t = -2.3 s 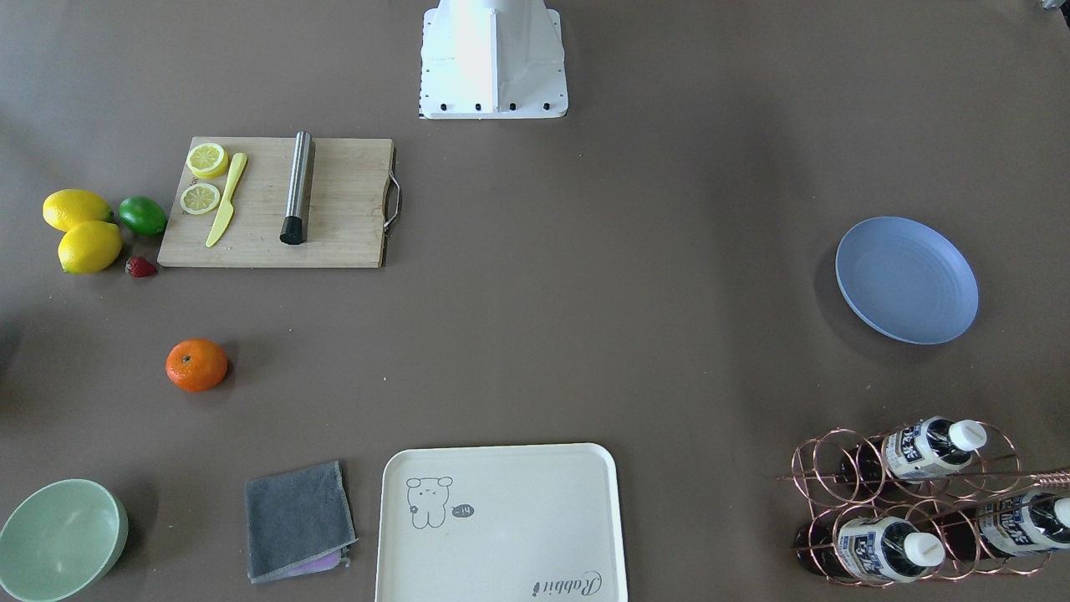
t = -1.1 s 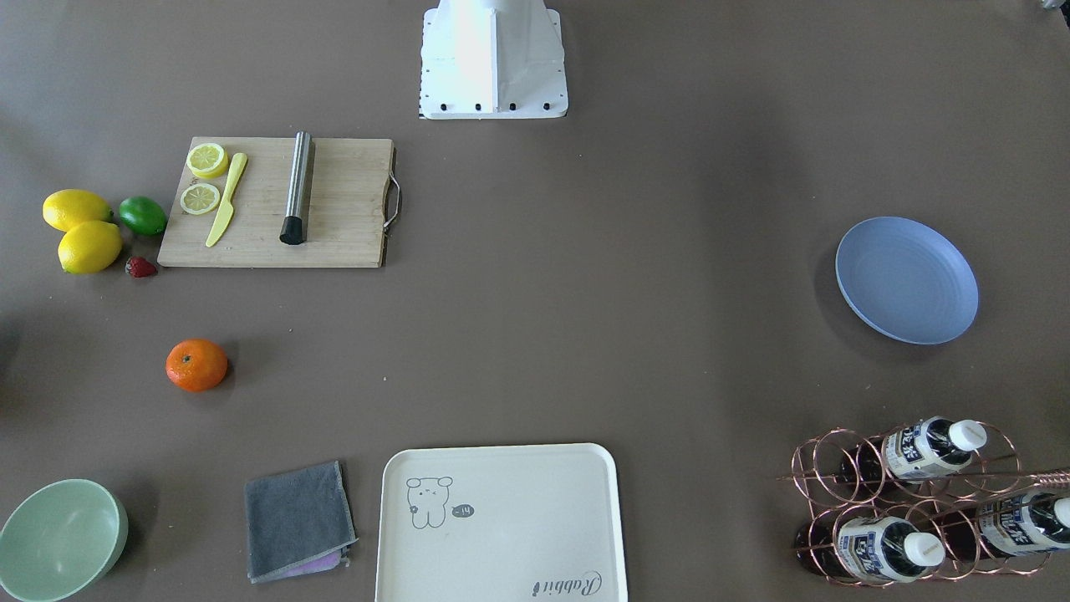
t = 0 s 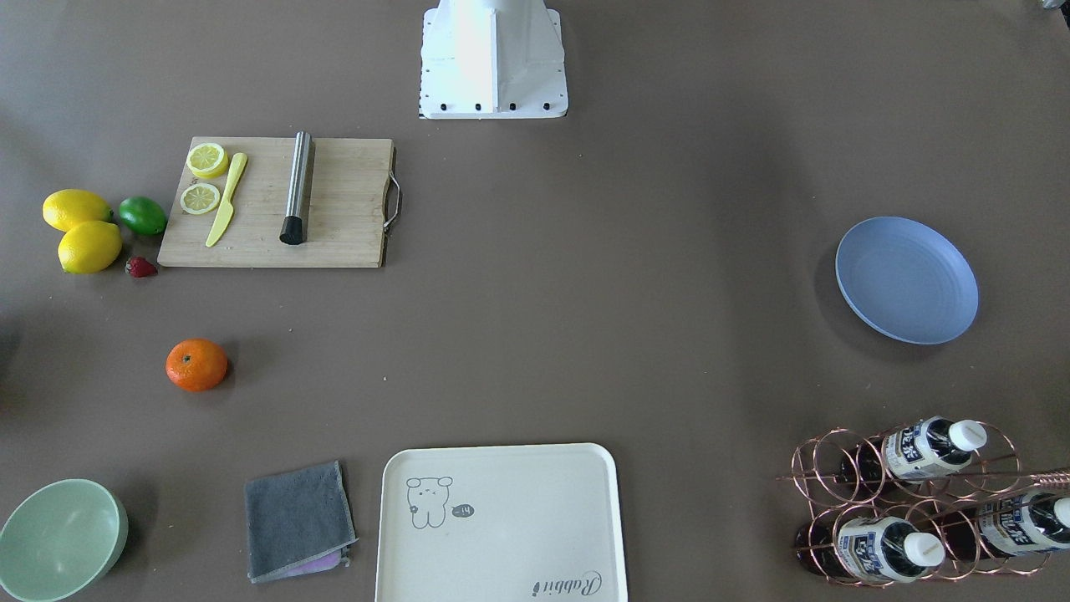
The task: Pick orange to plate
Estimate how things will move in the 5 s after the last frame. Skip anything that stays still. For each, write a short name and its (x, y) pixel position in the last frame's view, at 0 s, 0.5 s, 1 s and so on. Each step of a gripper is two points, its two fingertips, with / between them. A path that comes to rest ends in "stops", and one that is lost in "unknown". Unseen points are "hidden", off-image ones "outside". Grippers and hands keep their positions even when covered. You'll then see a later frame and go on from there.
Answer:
blue plate: (906, 279) (906, 279) (906, 279) (906, 279) (902, 277) (899, 276) (866, 276) (759, 282) (652, 288) (559, 293) (493, 296)
right gripper: outside outside outside (963, 269)/(1012, 285) (960, 276)/(994, 288) (958, 284)/(976, 291) (927, 289)/(934, 293) (825, 289)/(831, 293) (722, 289)/(729, 293) (626, 289)/(650, 294) (617, 287)/(659, 294)

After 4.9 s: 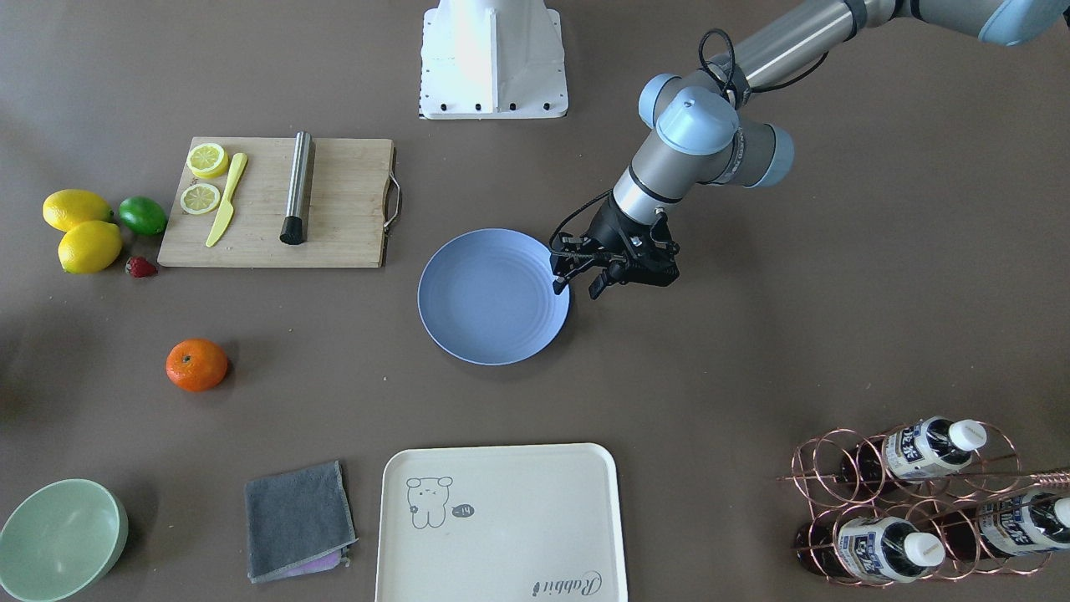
orange: (197, 365) (197, 365) (197, 365) (197, 365) (197, 365) (197, 365) (197, 365) (230, 359) (305, 346) (380, 330) (450, 302)
left gripper: outside outside (144, 331)/(57, 333) (177, 344)/(93, 346) (199, 351)/(121, 353) (218, 357)/(146, 360) (230, 362)/(163, 365) (265, 360)/(201, 362) (338, 348)/(278, 349) (409, 334)/(353, 333) (479, 308)/(423, 303)
right gripper: (557, 289)/(594, 294) (769, 280)/(823, 293) (981, 271)/(1052, 291) outside outside outside outside outside outside outside outside

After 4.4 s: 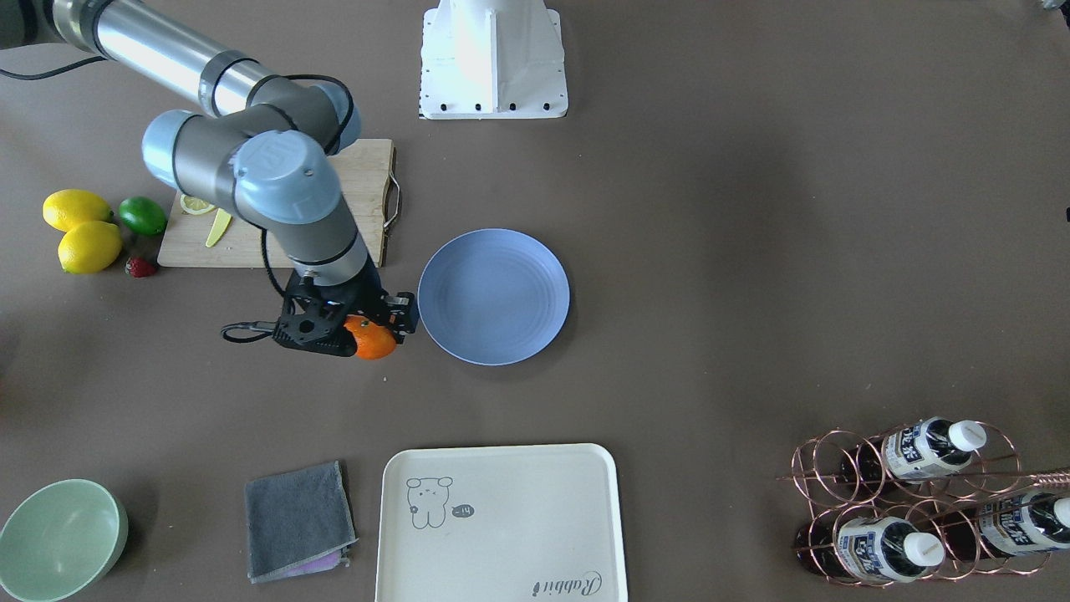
orange: (369, 334) (440, 306) (492, 287) (497, 288) stops
left gripper: (400, 338)/(343, 338) (469, 311)/(413, 308) (520, 294)/(464, 288) (526, 299)/(467, 293) (398, 316)/(326, 311) (267, 331)/(184, 326) outside outside outside outside outside

